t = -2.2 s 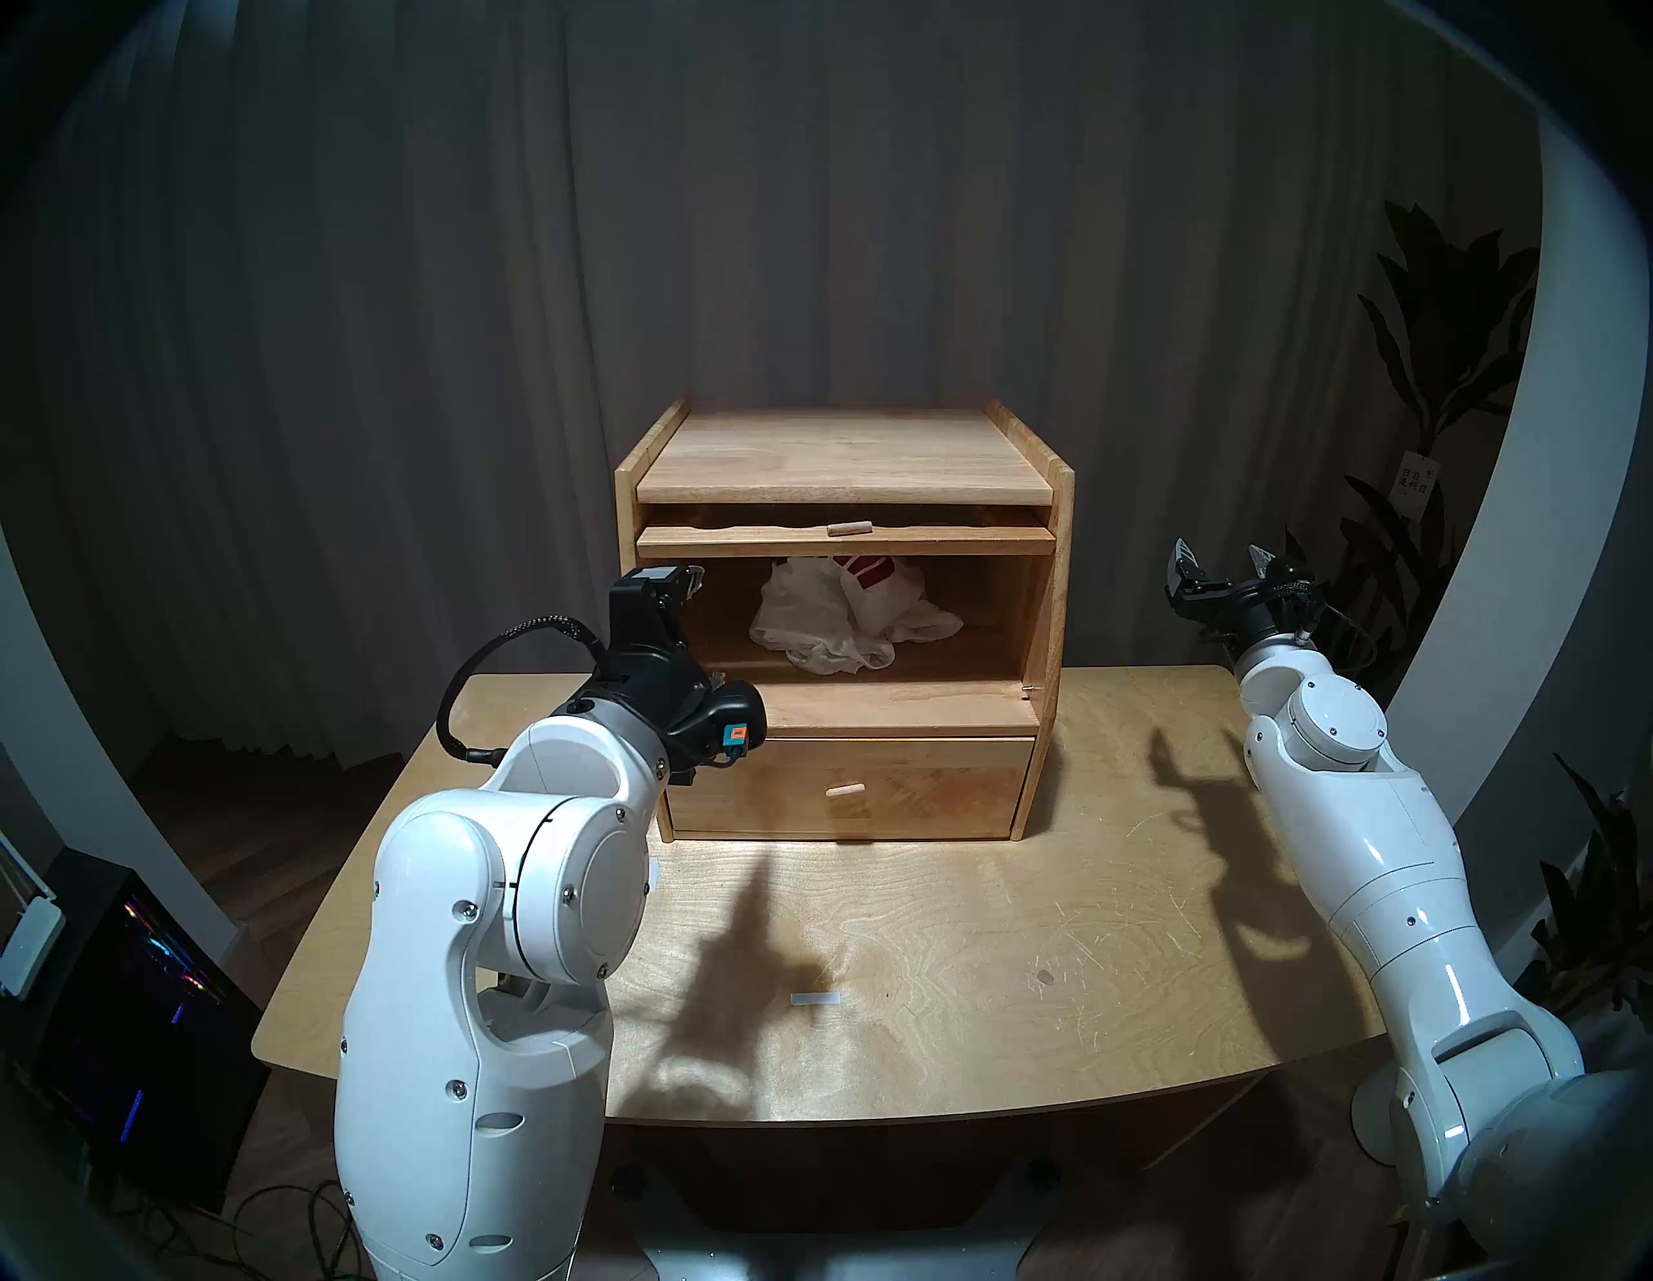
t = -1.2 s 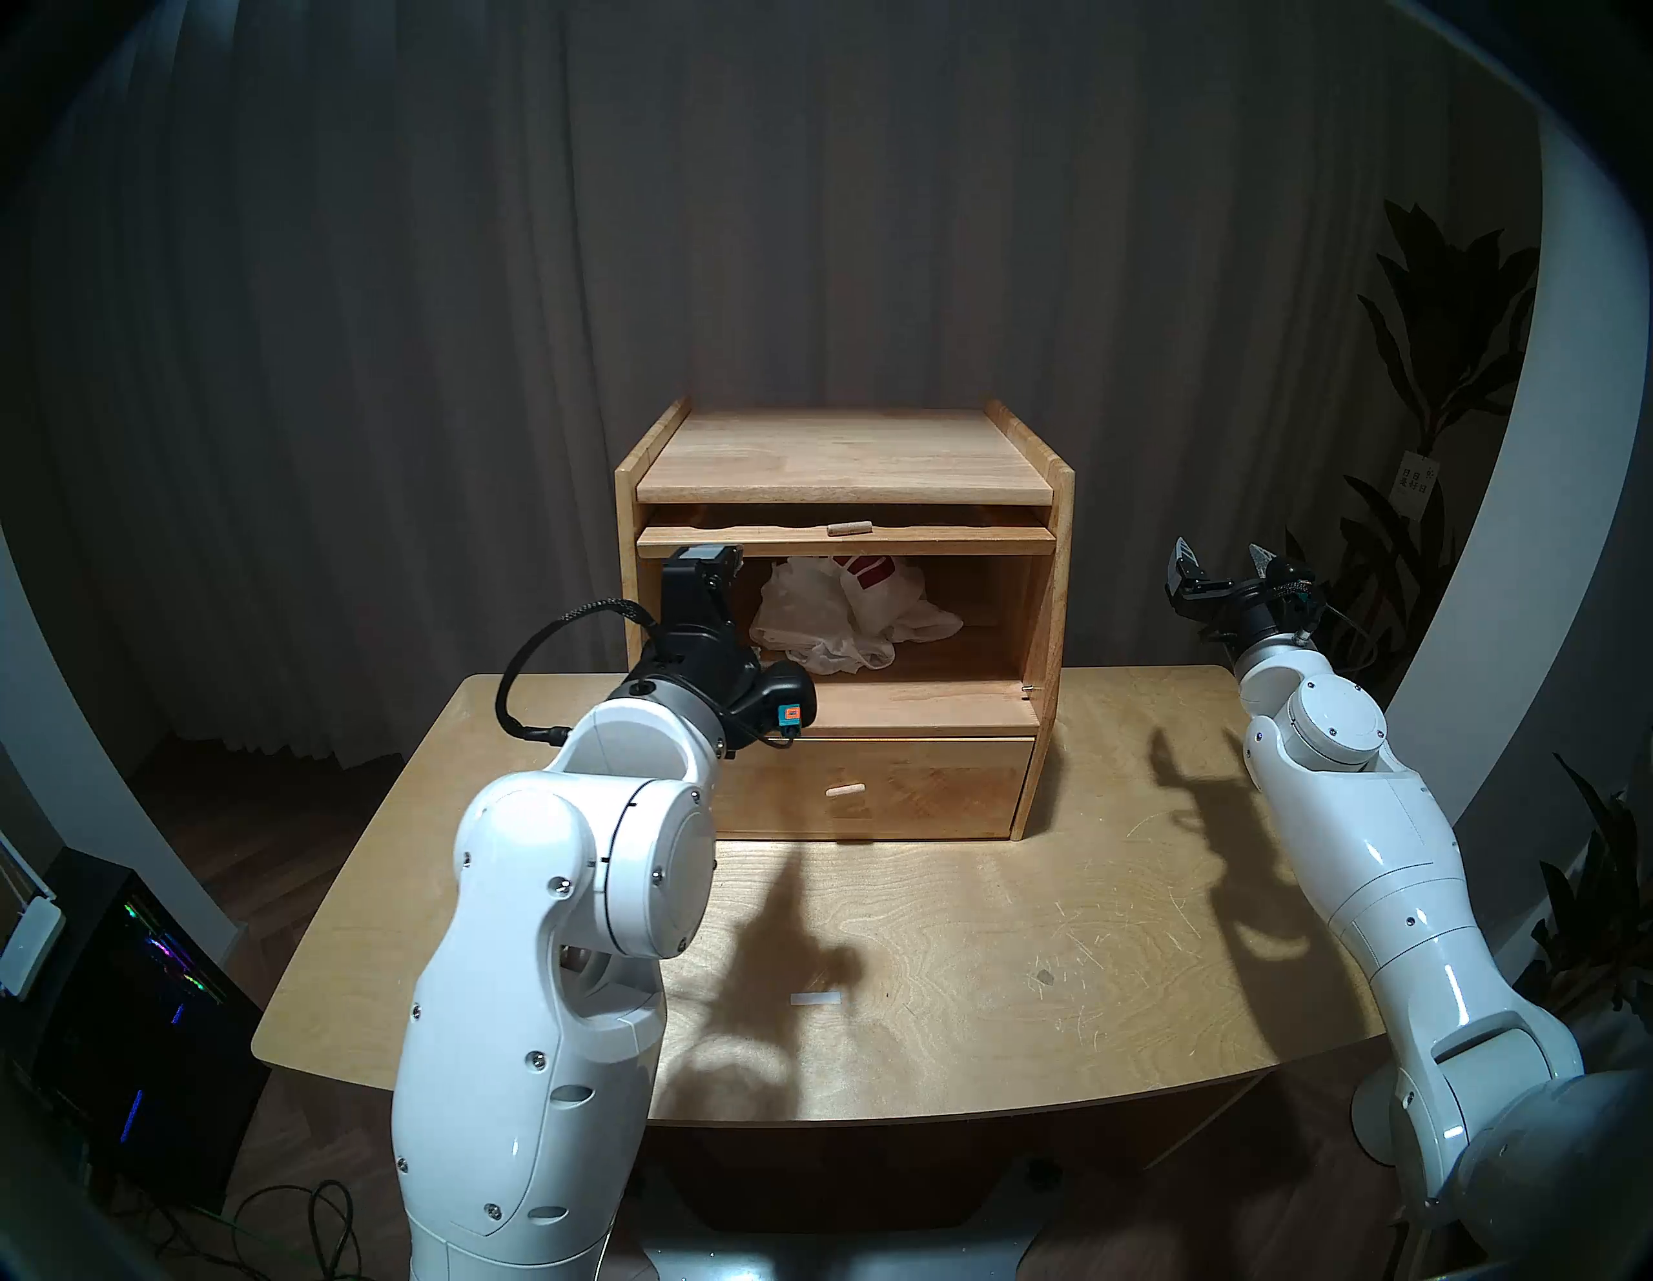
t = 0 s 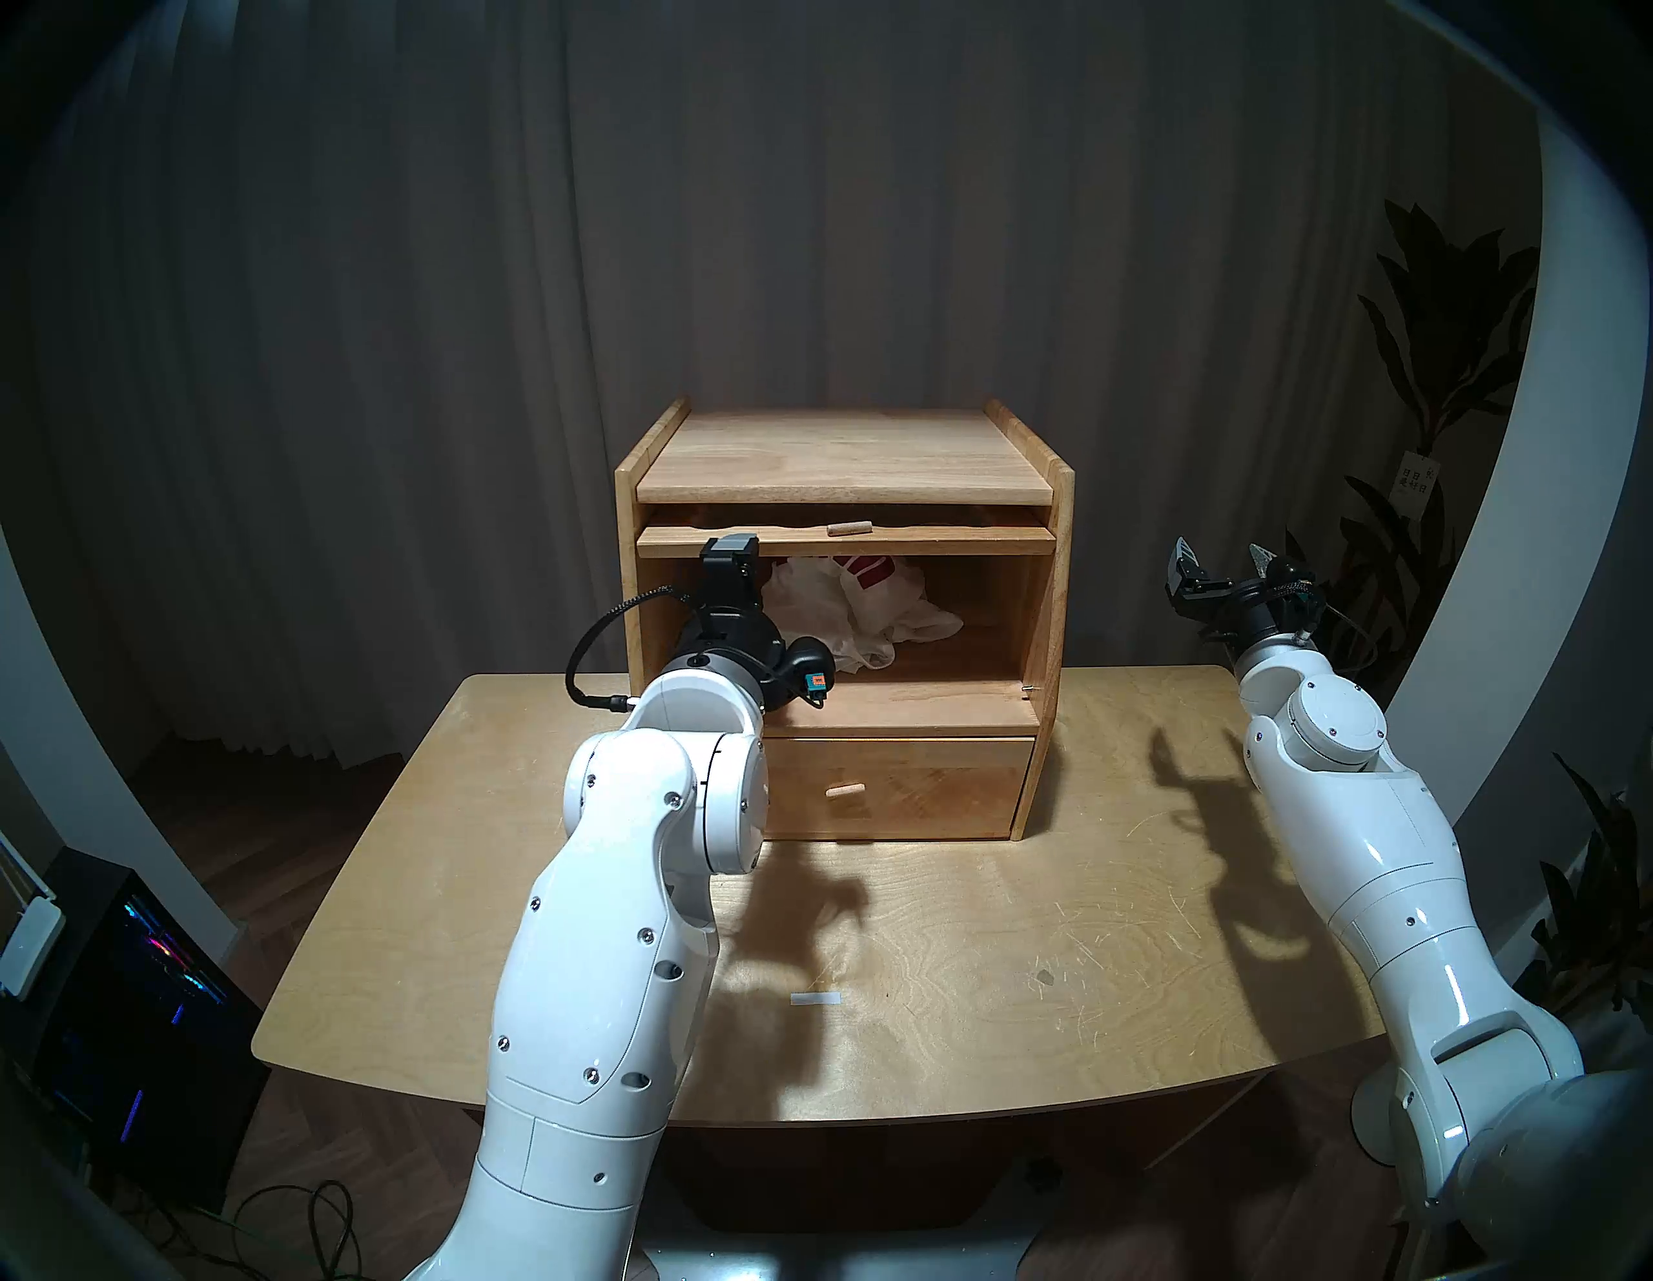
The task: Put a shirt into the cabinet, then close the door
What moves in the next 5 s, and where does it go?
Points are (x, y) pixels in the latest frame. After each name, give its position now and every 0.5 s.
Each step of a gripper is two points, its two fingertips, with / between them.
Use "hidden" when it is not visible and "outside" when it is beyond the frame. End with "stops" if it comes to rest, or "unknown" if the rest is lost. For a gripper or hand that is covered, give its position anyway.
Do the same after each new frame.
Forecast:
wooden cabinet door with ribbed window: (845, 506) (845, 506) (845, 506) (845, 506) (845, 506) (844, 511) (842, 522) (842, 537) stops
robot's left gripper: (751, 543)/(760, 621) (723, 507)/(738, 587) (736, 530)/(743, 604) (727, 517)/(735, 590) (743, 518)/(750, 591) (742, 497)/(748, 568) (734, 513)/(737, 534) (723, 544)/(726, 563) (713, 577)/(715, 586) (739, 609)/(739, 612) (724, 649)/(727, 666)

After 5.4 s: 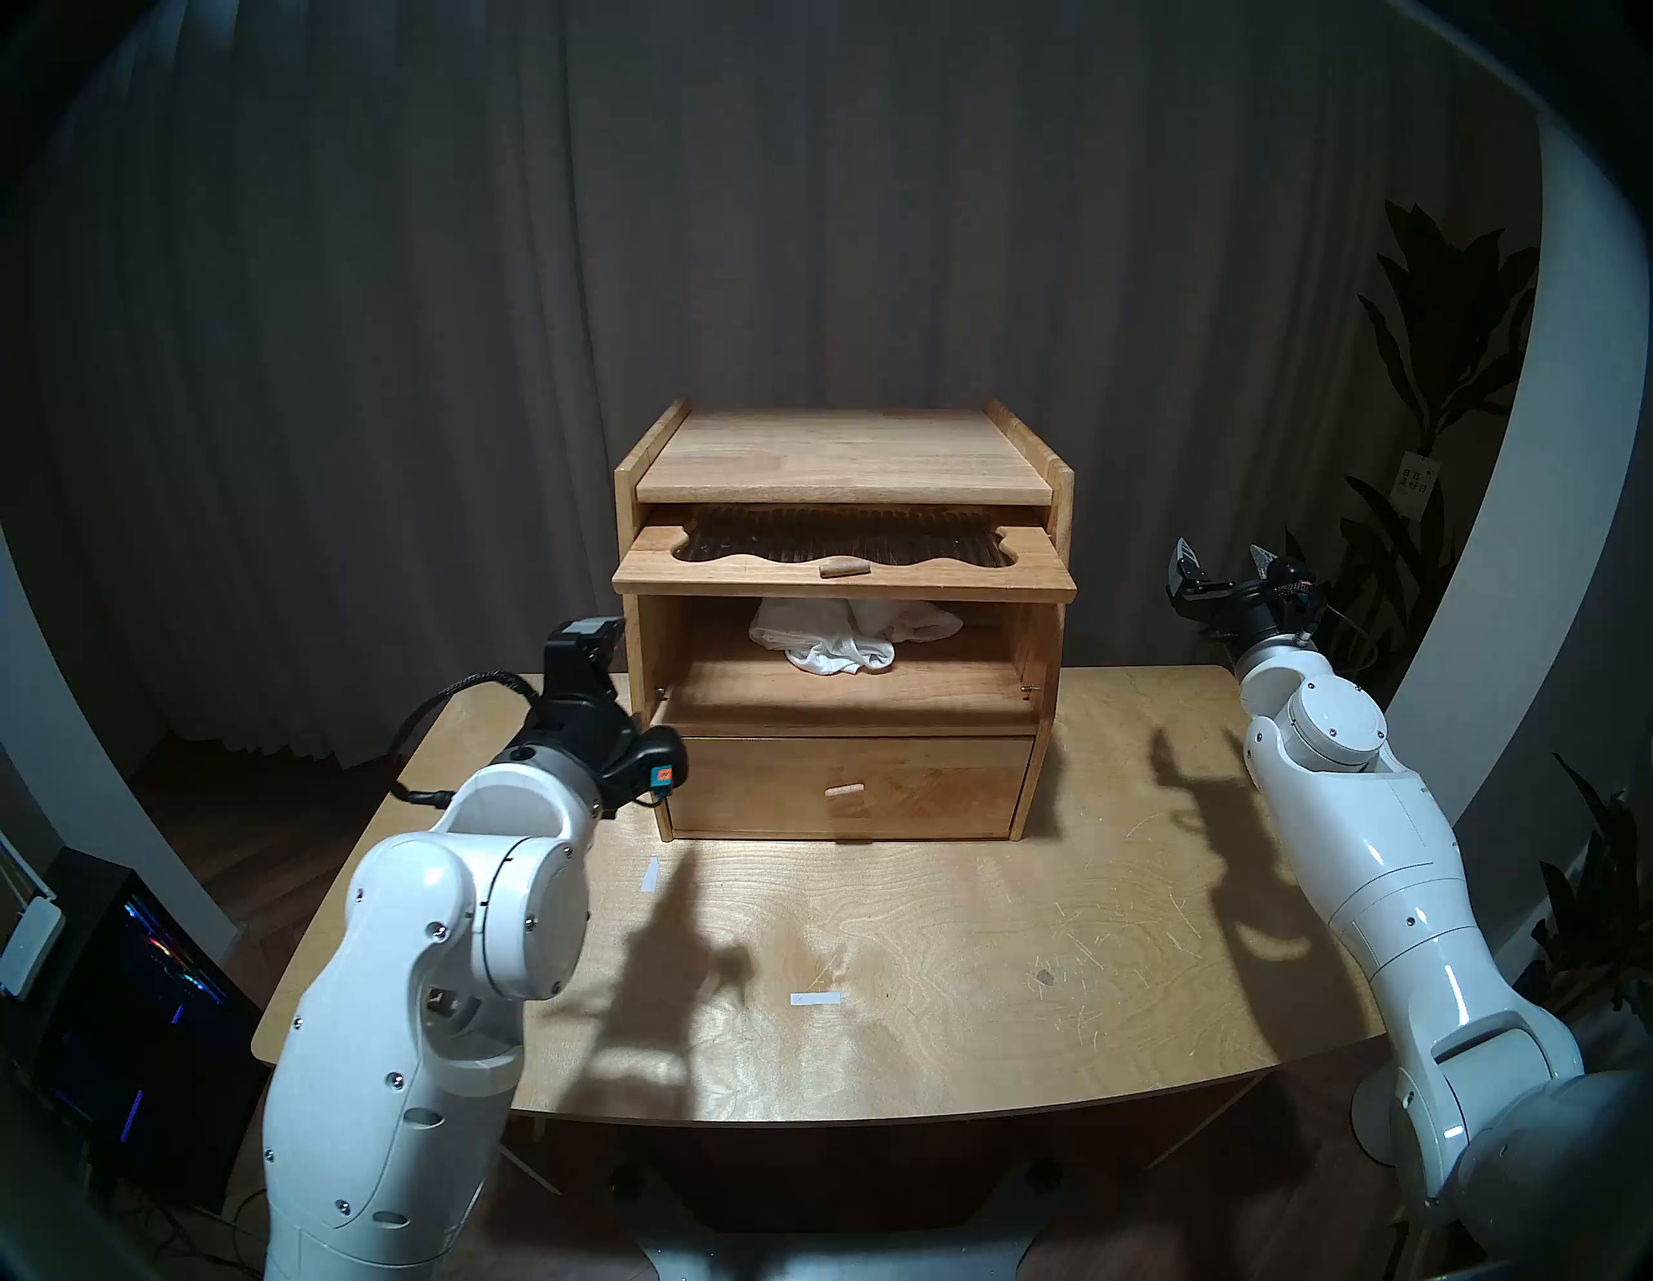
wooden cabinet door with ribbed window: (845, 542) (845, 542) (845, 542) (845, 542) (845, 542) (845, 542) (845, 542) (845, 534) (844, 549) (843, 571) (845, 588)
robot's left gripper: (617, 630)/(631, 713) (514, 598)/(532, 688) (556, 540)/(592, 639) (650, 510)/(692, 612) (727, 543)/(742, 638) (746, 550)/(766, 647) (728, 515)/(750, 602) (755, 500)/(765, 582) (771, 546)/(773, 558) (774, 595)/(774, 604) (759, 609)/(759, 617)

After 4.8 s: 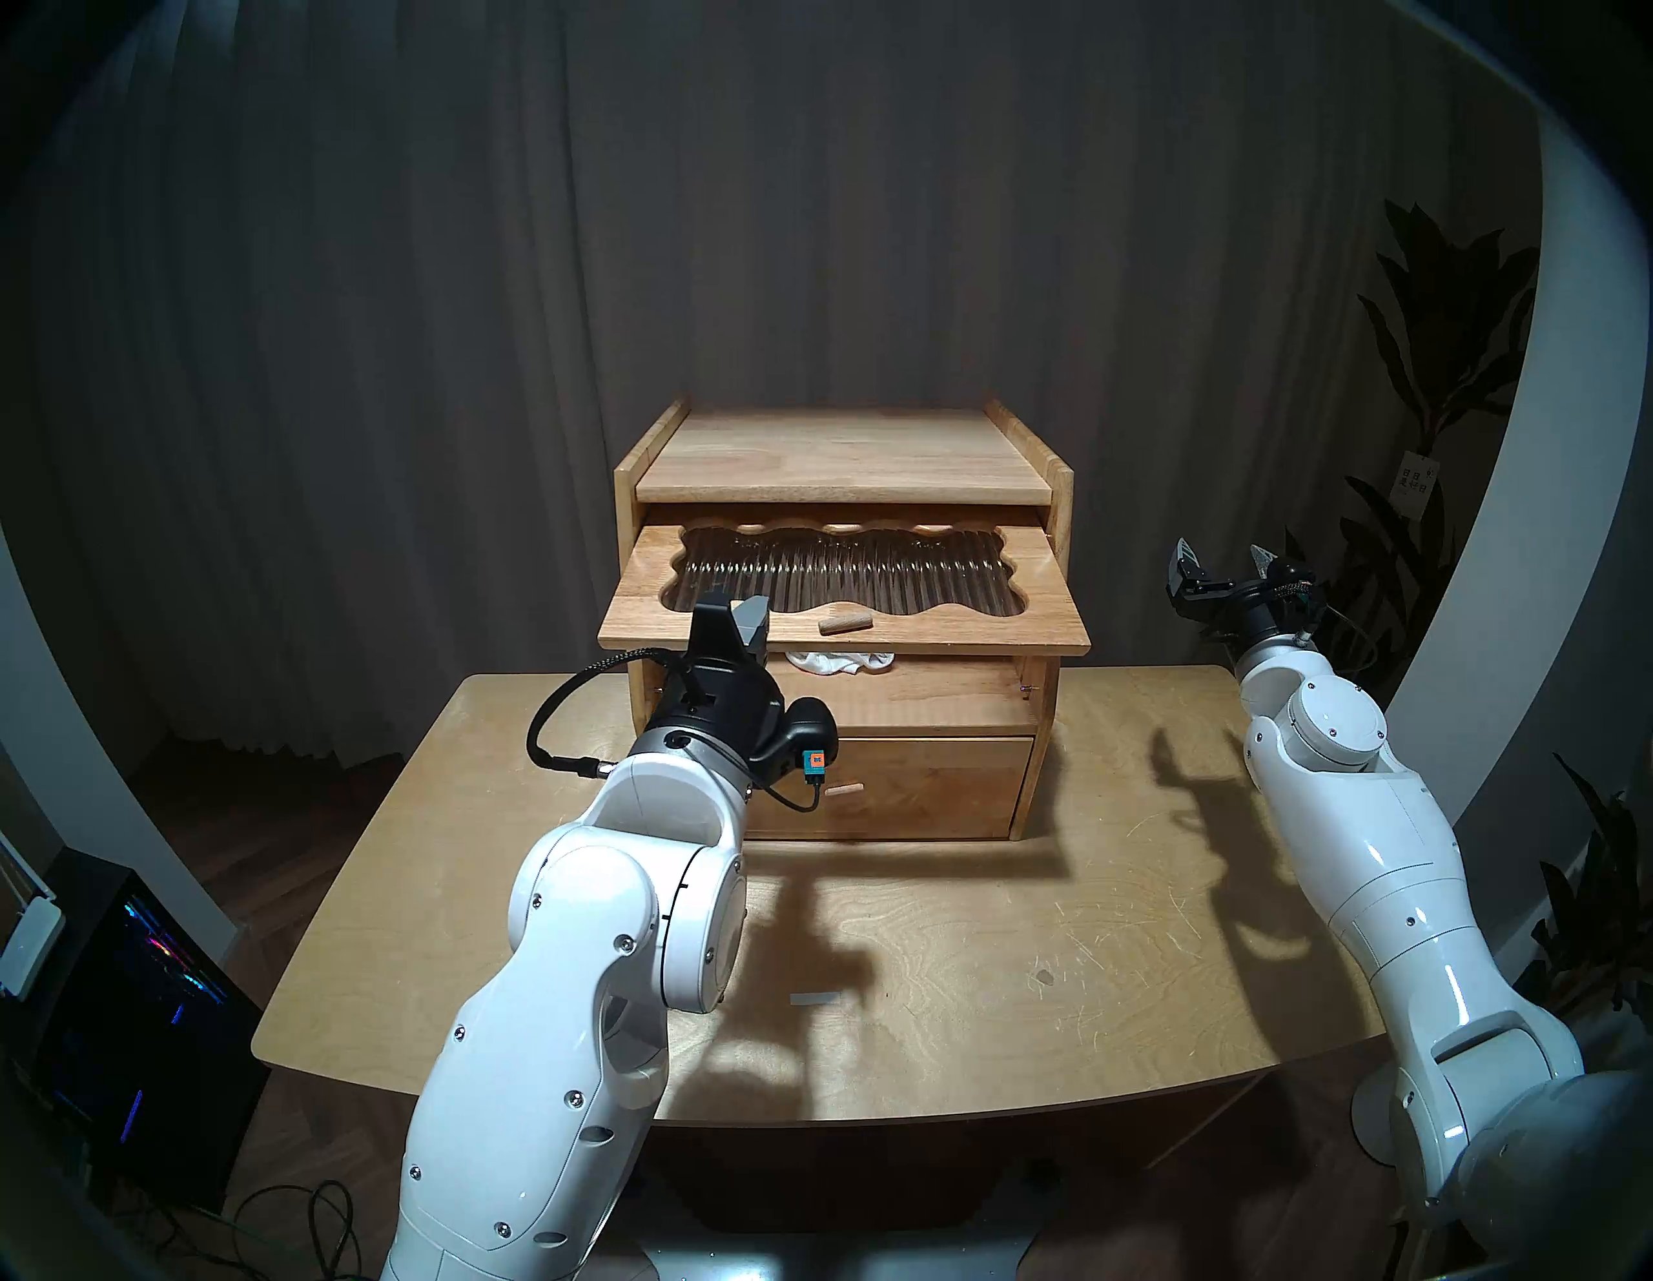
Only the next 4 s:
robot's left gripper: (760, 603)/(761, 611) (790, 654)/(790, 661) (827, 701)/(827, 788) (670, 604)/(708, 695) (486, 576)/(550, 651) (395, 614)/(470, 668) (405, 647)/(481, 683) (390, 593)/(466, 613) (413, 574)/(473, 580)

